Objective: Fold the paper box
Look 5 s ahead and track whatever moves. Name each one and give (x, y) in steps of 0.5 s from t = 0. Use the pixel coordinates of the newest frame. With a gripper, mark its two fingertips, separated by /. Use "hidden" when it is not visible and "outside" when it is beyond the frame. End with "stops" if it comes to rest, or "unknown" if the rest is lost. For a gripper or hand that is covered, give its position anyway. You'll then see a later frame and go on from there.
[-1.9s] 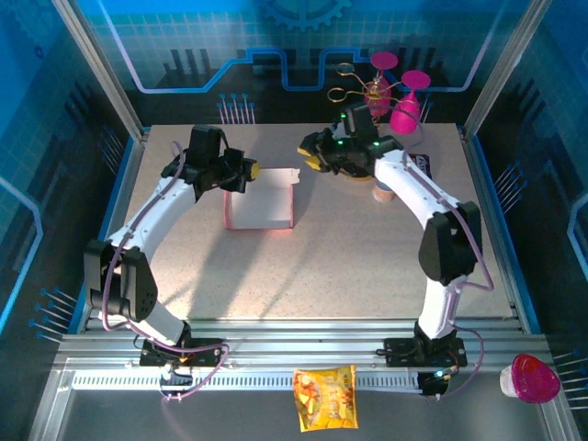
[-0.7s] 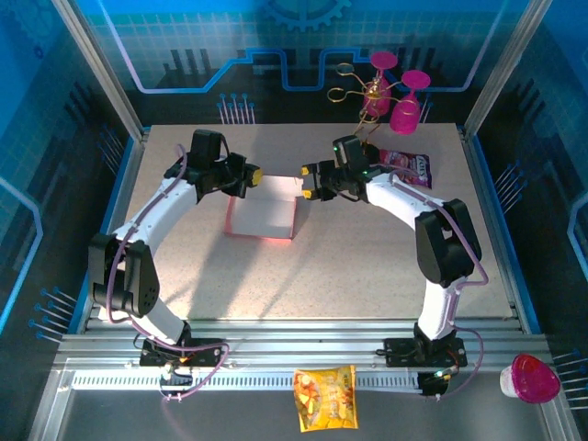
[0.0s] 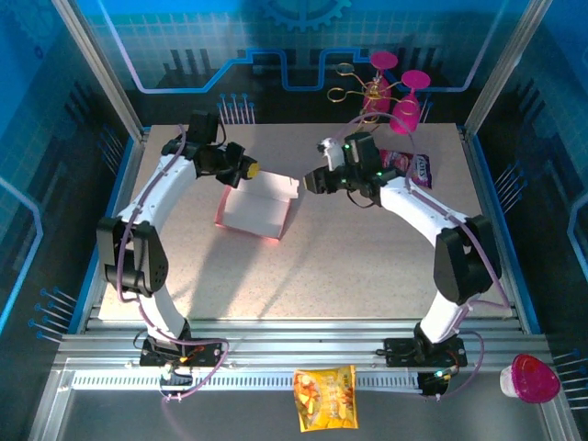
pink and white paper box: (257, 203) (256, 203) (257, 202) (253, 195) (257, 197) (270, 206) (276, 200) (276, 200) (275, 199) (273, 197) (271, 196)
robot's left gripper: (257, 170)/(257, 170) (257, 168)/(258, 168) (257, 168)/(257, 167) (249, 168)/(254, 153) (204, 174)/(214, 164) (227, 173)/(237, 171) (242, 183)/(251, 182) (252, 181)/(255, 181) (253, 186)/(254, 186) (245, 192)/(245, 192) (241, 185)/(241, 185)
robot's right gripper: (305, 181)/(315, 176) (296, 193)/(302, 185) (287, 189)/(292, 182) (288, 186)/(288, 185) (294, 189)/(294, 189) (311, 199)/(311, 198) (320, 198)/(320, 198) (320, 199)/(320, 198) (322, 198)/(322, 198) (310, 198)/(310, 198) (306, 182)/(307, 181)

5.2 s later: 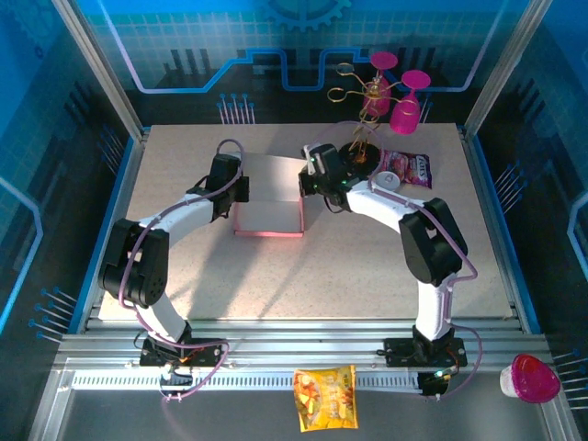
pink and white paper box: (270, 195) (268, 197) (264, 202) (270, 200) (279, 196) (275, 190) (262, 181) (271, 198) (288, 217) (289, 221) (288, 222)
robot's left gripper: (239, 185)/(239, 185) (237, 185)/(237, 185) (233, 194)/(233, 194) (239, 194)/(239, 194) (246, 196)/(246, 196) (246, 193)/(247, 193) (233, 199)/(233, 199) (238, 215)/(238, 215) (250, 232)/(251, 232) (251, 229)/(251, 229) (247, 223)/(247, 223)
robot's right gripper: (303, 177)/(303, 177) (300, 176)/(301, 176) (292, 182)/(292, 182) (296, 178)/(304, 176) (307, 181)/(317, 176) (313, 185)/(324, 181) (306, 184)/(316, 178) (298, 185)/(307, 179) (309, 197)/(318, 191) (313, 201)/(319, 196) (315, 208)/(321, 205)

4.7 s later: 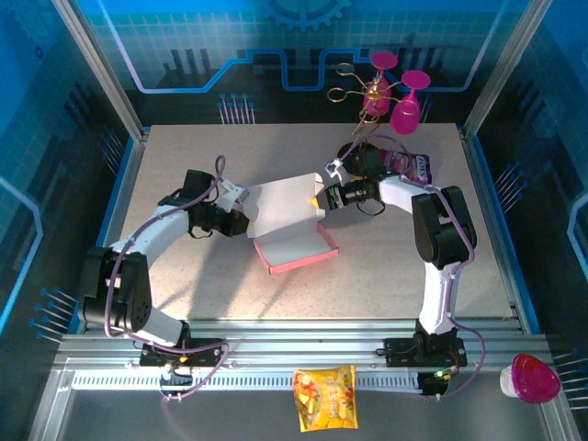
pink and white paper box: (289, 221) (287, 222) (277, 217) (270, 198) (270, 193) (273, 199) (277, 204) (280, 209) (281, 212) stops
robot's left gripper: (250, 225)/(250, 226) (246, 222)/(246, 222) (243, 216)/(243, 217) (231, 186)/(232, 186) (238, 188)/(238, 188) (240, 195)/(240, 194) (243, 198)/(243, 198) (245, 205)/(246, 205) (247, 209)/(248, 209) stops
robot's right gripper: (313, 203)/(319, 199) (316, 209)/(320, 207) (315, 210)/(315, 210) (298, 187)/(299, 187) (300, 172)/(300, 172) (301, 179)/(302, 179) (304, 185)/(307, 185) (306, 192)/(311, 192) (307, 194)/(312, 194) stops

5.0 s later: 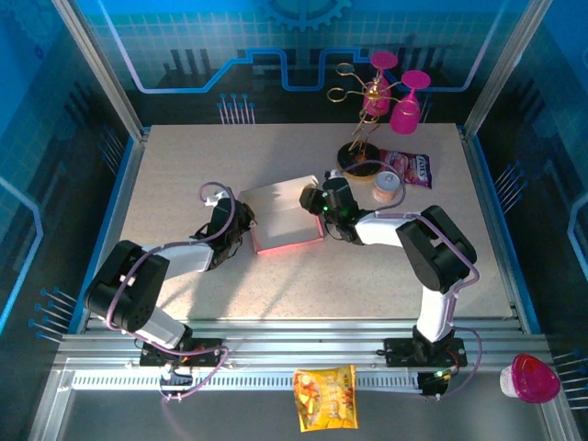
pink and white paper box: (282, 214) (281, 215) (282, 214) (285, 212) (287, 217) (292, 224) (293, 225) (293, 225) (294, 226) (294, 226) (301, 222)
robot's left gripper: (248, 212)/(248, 212) (248, 213)/(249, 212) (250, 213)/(250, 213) (251, 213)/(252, 213) (252, 217)/(252, 217) (252, 229)/(252, 229) (246, 214)/(257, 211) (251, 176)/(264, 181) (257, 189)/(267, 195) (258, 188)/(264, 192) (268, 194)/(269, 195)
robot's right gripper: (304, 195)/(314, 198) (306, 196)/(317, 200) (306, 195)/(320, 199) (310, 194)/(326, 199) (321, 161)/(337, 169) (315, 173)/(330, 183) (323, 188)/(338, 200) (320, 181)/(334, 192) stops

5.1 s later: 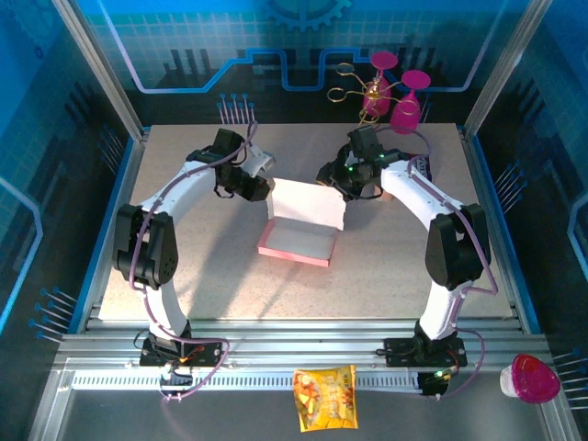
pink and white paper box: (302, 221) (297, 220) (291, 219) (286, 218) (285, 219) (284, 220) (285, 228) (285, 235) stops
robot's left gripper: (269, 195)/(269, 195) (266, 195)/(266, 195) (251, 193)/(251, 193) (248, 197)/(249, 197) (248, 197)/(249, 197) (247, 199)/(247, 199) (248, 208)/(249, 208) (247, 217)/(248, 217) (248, 223)/(249, 223) stops
robot's right gripper: (319, 183)/(331, 193) (321, 187)/(334, 197) (318, 184)/(329, 197) (316, 190)/(324, 205) (315, 193)/(321, 207) (314, 194)/(318, 205) (314, 202)/(317, 211) (313, 205)/(315, 212) stops

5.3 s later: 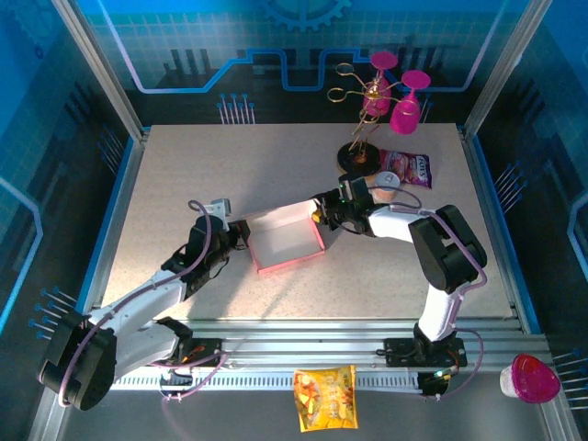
pink and white paper box: (284, 236) (284, 234) (285, 237) (286, 240) (288, 243) (292, 243) (294, 242) (297, 239) (296, 236) stops
robot's left gripper: (247, 223)/(247, 223) (247, 223)/(247, 223) (247, 229)/(248, 229) (251, 240)/(251, 240) (253, 250)/(254, 250) (255, 253)/(255, 253) (258, 254)/(258, 254) (263, 255)/(263, 255) (256, 263)/(266, 262) (245, 259)/(259, 254) (252, 244)/(261, 235)
robot's right gripper: (308, 204)/(311, 213) (308, 203)/(309, 212) (308, 207)/(309, 214) (310, 214)/(313, 221) (312, 218)/(318, 226) (318, 221)/(327, 229) (317, 220)/(329, 229) (323, 224)/(332, 230) (328, 234)/(332, 236) stops

